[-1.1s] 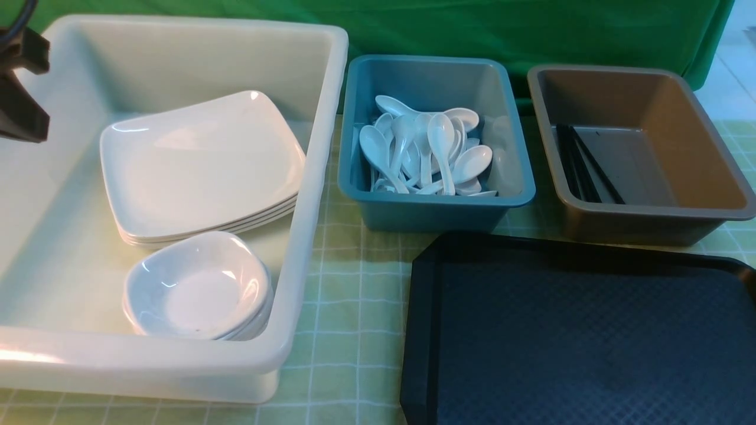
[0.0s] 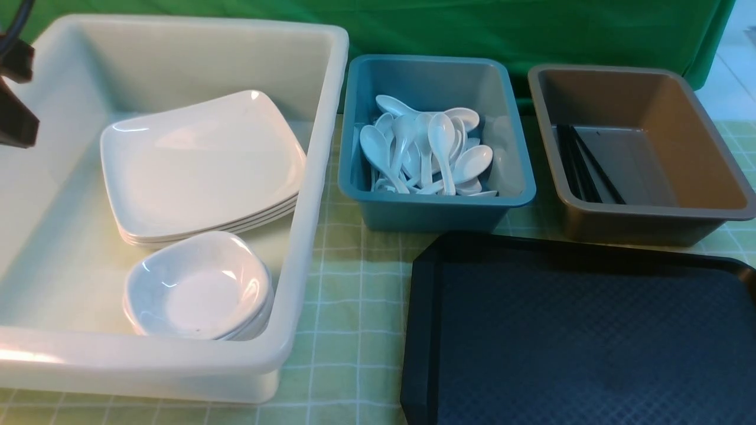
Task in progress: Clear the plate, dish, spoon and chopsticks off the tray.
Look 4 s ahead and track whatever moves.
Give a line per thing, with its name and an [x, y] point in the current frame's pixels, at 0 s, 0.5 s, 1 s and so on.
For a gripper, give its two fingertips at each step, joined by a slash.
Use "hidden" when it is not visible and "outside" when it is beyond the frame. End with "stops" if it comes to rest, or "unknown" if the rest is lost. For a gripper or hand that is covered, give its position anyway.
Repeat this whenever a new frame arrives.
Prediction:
robot's left gripper: [24, 120]/[25, 120] outside outside outside outside outside [10, 384]/[11, 384] stops

